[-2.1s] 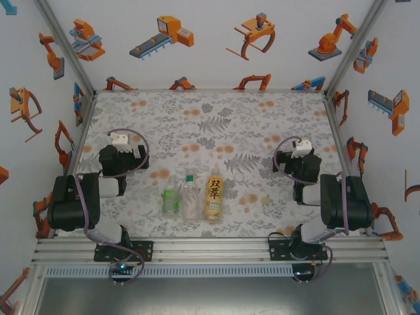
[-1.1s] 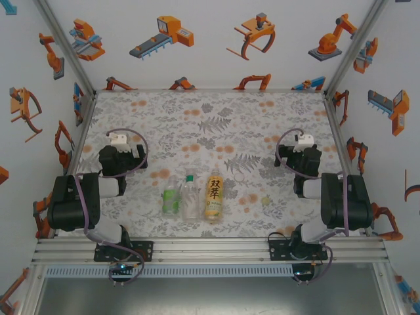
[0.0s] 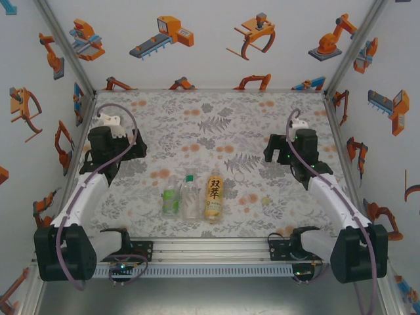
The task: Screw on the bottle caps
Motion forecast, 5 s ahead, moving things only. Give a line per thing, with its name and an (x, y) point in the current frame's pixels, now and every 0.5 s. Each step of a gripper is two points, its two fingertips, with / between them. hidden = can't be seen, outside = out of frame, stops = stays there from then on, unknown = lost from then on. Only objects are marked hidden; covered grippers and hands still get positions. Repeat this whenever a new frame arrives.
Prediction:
yellow-label plastic bottle: (214, 196) (214, 196) (214, 196) (214, 196) (215, 196) (217, 194) (220, 183) (217, 165) (212, 149) (207, 135) (204, 129)
robot's left gripper: (122, 138)/(143, 136) (125, 147)/(146, 143) (124, 145)/(145, 141) (122, 146)/(144, 141) (123, 148)/(145, 143) (124, 148)/(146, 144) (131, 148)/(153, 145) (165, 127)/(180, 132) (194, 124)/(201, 144) (210, 126)/(208, 151) (214, 129)/(211, 148)
robot's right gripper: (269, 142)/(288, 143) (234, 162)/(251, 166) (211, 169)/(228, 171) (209, 173)/(225, 176) (209, 176)/(223, 178) (211, 176)/(224, 178) (214, 160)/(227, 161) (206, 140)/(220, 138) (207, 120)/(220, 113) (197, 125)/(204, 108) (200, 120)/(205, 101)

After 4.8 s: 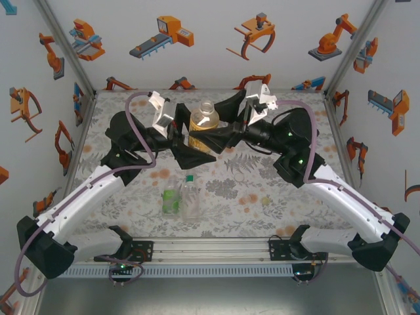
yellow-label plastic bottle: (203, 129) (205, 128) (199, 128) (195, 128) (194, 127) (195, 128) (195, 128) (194, 129) (192, 130) stops
robot's left gripper: (213, 127)/(210, 149) (215, 132)/(212, 149) (209, 132)/(208, 148) (201, 127)/(206, 141) (198, 129)/(204, 142) (198, 131)/(204, 144) (199, 133)/(205, 145) (198, 133)/(203, 145) (196, 133)/(202, 145) (192, 135)/(198, 147) (191, 135)/(198, 147)
robot's right gripper: (199, 121)/(204, 102) (202, 120)/(207, 101) (214, 123)/(222, 99) (238, 123)/(255, 110) (245, 168)/(261, 165) (251, 185)/(264, 187) (261, 187)/(271, 191) (261, 190)/(271, 193) (262, 190)/(272, 193) (260, 187)/(270, 189) (260, 187)/(270, 190)

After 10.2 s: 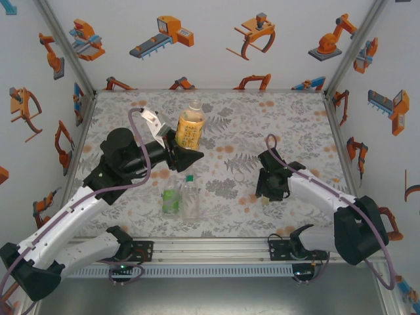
pale yellow bottle cap: (265, 200) (264, 200) (264, 199) (263, 199) (263, 199) (263, 199) hidden (255, 171) stops
robot's right gripper: (261, 186)/(271, 189) (260, 188)/(271, 191) (261, 187)/(270, 190) (260, 187)/(269, 189) (260, 188)/(269, 191) (260, 188)/(267, 191) (260, 186)/(264, 187) (252, 161)/(255, 162) (258, 161)/(264, 165) (257, 158)/(266, 162) (251, 162)/(261, 163)

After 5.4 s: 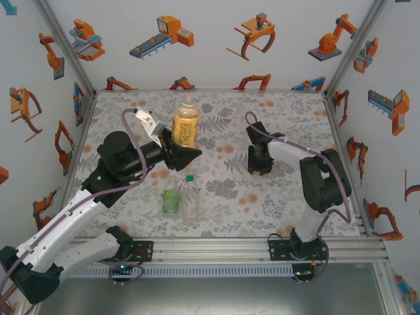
yellow-label plastic bottle: (186, 127) (186, 127) (187, 127) (194, 145) (195, 158) (192, 167) (190, 173) (189, 175) (191, 179) (191, 182) (193, 184)
pale yellow bottle cap: (256, 173) (256, 173) (256, 173) hidden hidden hidden (216, 167) (214, 170) (214, 174) (215, 178) (217, 180)
robot's left gripper: (190, 131)/(197, 141) (190, 131)/(197, 141) (191, 132)/(198, 141) (194, 149)/(200, 161) (191, 162)/(194, 176) (187, 166)/(188, 181) (185, 169)/(186, 184) (184, 171)/(185, 186) (186, 176)/(186, 190) (188, 179)/(187, 194) (191, 182)/(189, 197)
robot's right gripper: (252, 164)/(261, 164) (251, 163)/(260, 163) (252, 163)/(259, 163) (242, 147)/(249, 147) (233, 143)/(237, 138) (222, 158)/(223, 149) (213, 166)/(213, 156) (209, 170)/(209, 160) (209, 178)/(208, 167) (211, 185)/(209, 173) (213, 190)/(211, 178)

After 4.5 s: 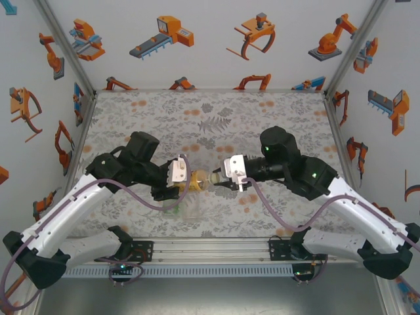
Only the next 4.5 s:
yellow-label plastic bottle: (191, 182) (193, 184) (192, 186) (193, 188) (192, 189) (191, 183) (189, 179) (188, 173) (190, 166) (186, 165)
pale yellow bottle cap: (215, 178) (217, 180) (218, 182) (218, 183) hidden (218, 183) (214, 177) (214, 173) (236, 177) (262, 191)
robot's left gripper: (188, 179)/(187, 194) (191, 182)/(189, 197) (192, 186)/(190, 199) (192, 190)/(189, 202) (191, 188)/(188, 201) (193, 180)/(191, 194) (191, 175)/(190, 190) (194, 170)/(194, 185) (194, 163)/(196, 177) (190, 161)/(194, 175)
robot's right gripper: (211, 185)/(209, 173) (213, 190)/(211, 178) (214, 192)/(212, 181) (215, 195)/(212, 183) (212, 194)/(210, 183) (211, 176)/(214, 168) (211, 162)/(216, 163) (209, 158)/(214, 163) (235, 161)/(241, 165) (259, 185)/(267, 187)

